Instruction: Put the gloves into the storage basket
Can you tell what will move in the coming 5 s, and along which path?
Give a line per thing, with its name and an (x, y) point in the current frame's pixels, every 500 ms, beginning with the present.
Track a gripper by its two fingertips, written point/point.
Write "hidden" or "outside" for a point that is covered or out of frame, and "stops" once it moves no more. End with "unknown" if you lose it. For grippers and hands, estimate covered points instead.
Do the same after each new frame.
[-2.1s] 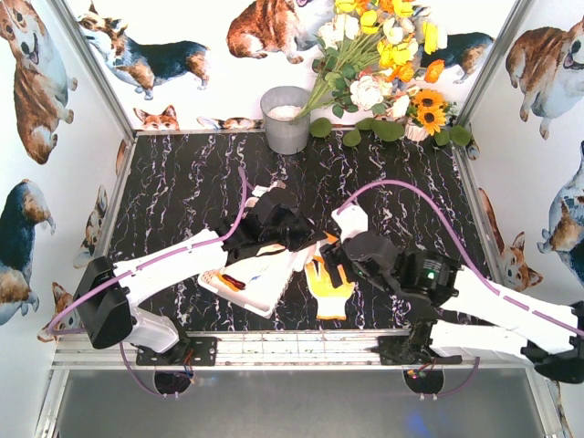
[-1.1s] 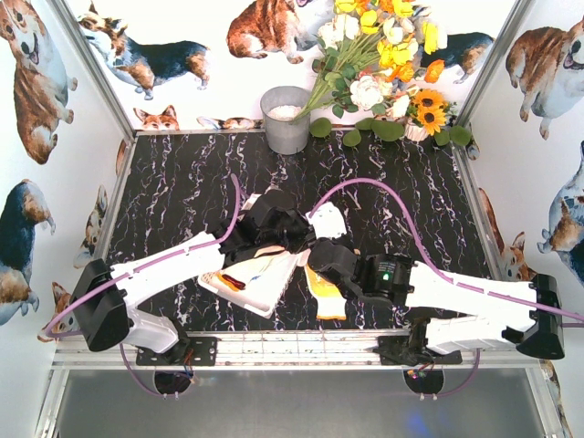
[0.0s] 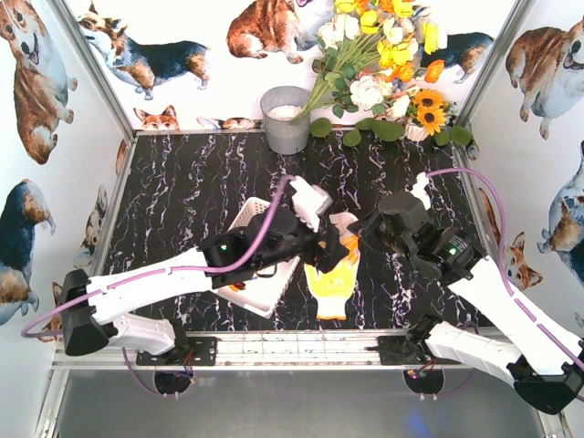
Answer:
white glove with orange cuff: (343, 234) (344, 237) hidden hidden hidden hidden (349, 229) (346, 235) (343, 242) (340, 255) (338, 260)
robot's left gripper: (327, 232)/(348, 248) (347, 236)/(349, 238) (346, 233)/(346, 233) (345, 231)/(345, 231) (349, 229)/(349, 229) (345, 222)/(345, 222) (344, 217)/(344, 217) (340, 208)/(340, 208) (333, 229)/(333, 229) (329, 252)/(329, 252) (332, 272)/(332, 272)
robot's right gripper: (350, 228)/(350, 229) (347, 228)/(348, 229) (357, 223)/(369, 237) (354, 223)/(364, 246) (345, 225)/(352, 244) (355, 219)/(355, 220) (361, 215)/(361, 215) (357, 210)/(357, 210) (351, 228)/(352, 229) (349, 242)/(358, 250) (346, 251)/(353, 257)

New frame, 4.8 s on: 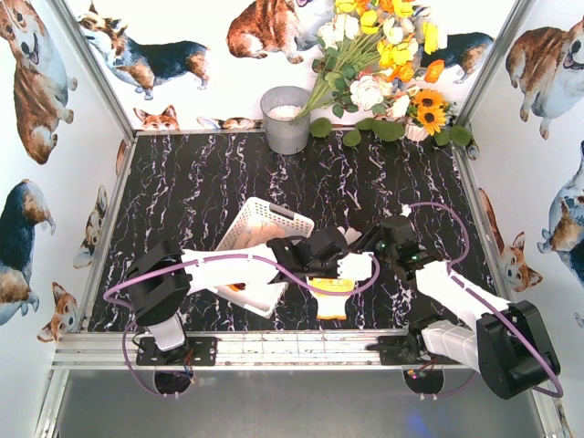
white glove with orange cuff: (339, 257) (337, 263) (337, 272) (337, 282) (336, 287) stops
yellow-palmed glove: (332, 281) (332, 285) (330, 293) (328, 302) stops
white perforated storage basket: (257, 256) (257, 256) (257, 256) (257, 256) (257, 256) (257, 256) (243, 249) stops
cream glove with dark red cuff: (254, 257) (254, 257) (254, 257) (254, 257) (254, 257) (253, 257) (240, 248) stops
robot's left gripper: (330, 263)/(330, 263) (333, 280)/(333, 280) (339, 296)/(339, 296) (334, 305)/(341, 323) (332, 281)/(342, 288) (314, 279)/(324, 280) (293, 271)/(305, 271) (317, 263)/(327, 264) (321, 261)/(327, 262) (325, 257)/(328, 257) (327, 256)/(327, 256)
robot's right gripper: (348, 248)/(356, 255) (346, 251)/(353, 257) (343, 251)/(354, 260) (345, 260)/(362, 271) (349, 275)/(367, 286) (350, 291)/(367, 301) (349, 293)/(365, 303) (348, 296)/(365, 305) (346, 303)/(358, 310) (341, 315)/(351, 320) (341, 321)/(343, 323)

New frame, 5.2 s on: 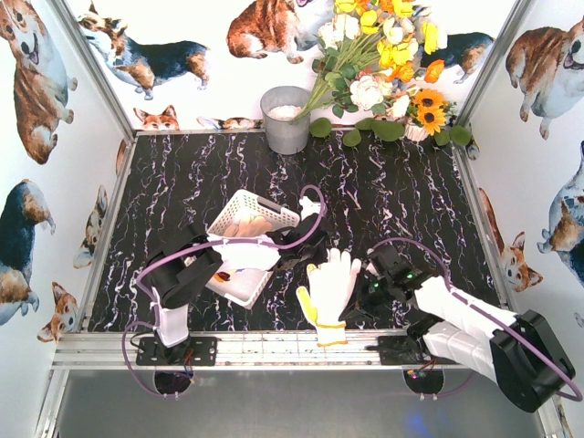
white glove with orange cuff: (332, 288) (332, 286) (329, 287) (328, 290) (327, 292) (327, 293) (327, 295) stops
robot's left gripper: (327, 254)/(327, 254) (328, 249)/(328, 249) (323, 248)/(323, 248) (318, 254)/(318, 254) (314, 255)/(314, 255) (312, 260)/(312, 260) (312, 261)/(312, 261) (313, 262)/(313, 262) (312, 267)/(312, 267) (313, 267)/(313, 267) (307, 258)/(319, 260)
robot's right gripper: (341, 320)/(341, 320) (341, 317)/(341, 317) (339, 316)/(339, 316) (338, 320)/(338, 320) (339, 325)/(339, 325) (339, 329)/(339, 329) (340, 331)/(340, 331) (341, 334)/(341, 334) (344, 339)/(344, 339) (344, 337)/(347, 338) (342, 317)/(355, 322)

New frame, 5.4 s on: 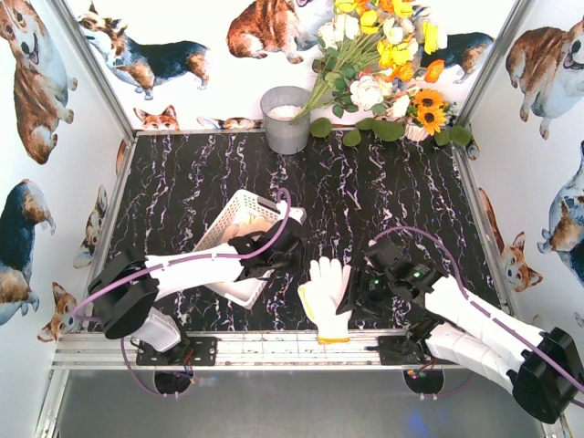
white glove with orange cuff: (328, 298) (328, 298) (328, 298) (328, 298) (328, 299) (328, 299) (329, 299) (331, 298) (331, 288) (329, 276) (329, 277)
yellow-palmed glove: (327, 302) (327, 302) (327, 302) (327, 302) (327, 302) (328, 302) (329, 302) (330, 301) (330, 291) (328, 279) (327, 280)
robot's left gripper: (305, 265)/(309, 266) (307, 278)/(308, 278) (309, 282)/(312, 283) (311, 286)/(312, 286) (304, 279)/(304, 279) (298, 282)/(300, 282) (303, 273)/(310, 274) (324, 312)/(326, 314) (324, 296)/(326, 297) (320, 278)/(326, 284) (305, 280)/(311, 286)
robot's right gripper: (337, 313)/(350, 318) (331, 312)/(343, 317) (330, 314)/(342, 319) (329, 314)/(341, 319) (326, 315)/(338, 320) (325, 315)/(338, 321) (334, 288)/(351, 293) (345, 301)/(357, 305) (337, 319)/(351, 325) (332, 308)/(344, 317) (327, 311)/(335, 317)

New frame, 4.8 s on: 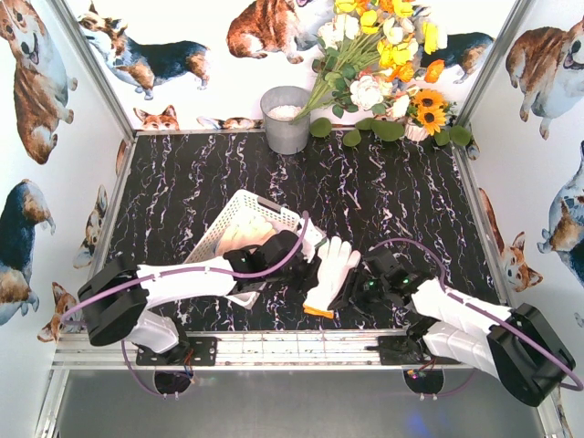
white glove with orange cuff: (329, 276) (328, 277) (326, 275) (326, 274) (328, 273) (328, 273) (325, 273) (321, 274) (318, 274) (321, 259) (323, 232)
robot's left gripper: (311, 277)/(318, 283) (304, 282)/(310, 289) (301, 294)/(308, 314) (310, 292)/(316, 318) (323, 301)/(325, 315) (323, 299)/(323, 299) (318, 296)/(318, 296) (316, 296)/(316, 296) (315, 296)/(315, 296) (310, 293)/(310, 293) (292, 241)/(292, 242)
robot's right gripper: (329, 309)/(339, 316) (328, 317)/(328, 317) (326, 311)/(327, 311) (325, 302)/(325, 303) (326, 299)/(326, 299) (327, 286)/(334, 297) (331, 280)/(342, 298) (327, 268)/(337, 285) (322, 268)/(328, 279) (326, 265)/(326, 265) (328, 233)/(328, 233)

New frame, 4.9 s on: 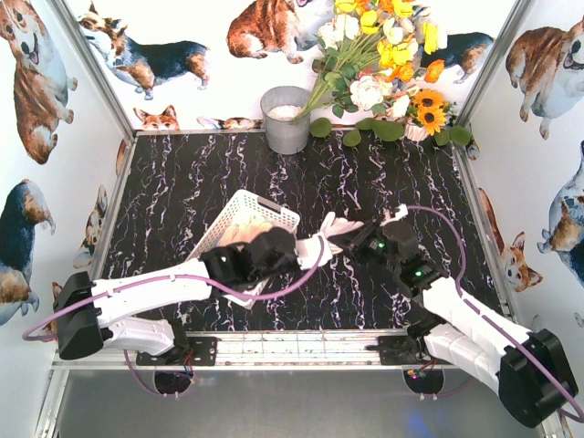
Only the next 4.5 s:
white glove with orange cuff: (327, 237) (290, 212) (257, 207) (242, 216) (239, 234) (237, 239) (236, 239) (235, 241) (234, 246) (235, 250)
yellow-palmed glove: hidden (266, 209) (256, 211) (243, 214) hidden hidden hidden (234, 244) (233, 249) (234, 253)
robot's left gripper: (297, 251)/(297, 251) (255, 219)/(255, 219) (214, 224)/(214, 224) (205, 224)/(205, 224) (212, 249)/(212, 249) (220, 261)/(220, 261) (217, 261)/(216, 272) (221, 233)/(226, 253) (211, 219)/(229, 234) (223, 230)/(235, 229)
robot's right gripper: (331, 239)/(331, 240) (293, 209)/(294, 209) (252, 212)/(252, 213) (240, 215)/(241, 215) (241, 223)/(242, 223) (244, 229)/(245, 230) (244, 231)/(245, 231) (244, 233)/(245, 233) (245, 238)/(245, 238) (248, 250)/(249, 250)

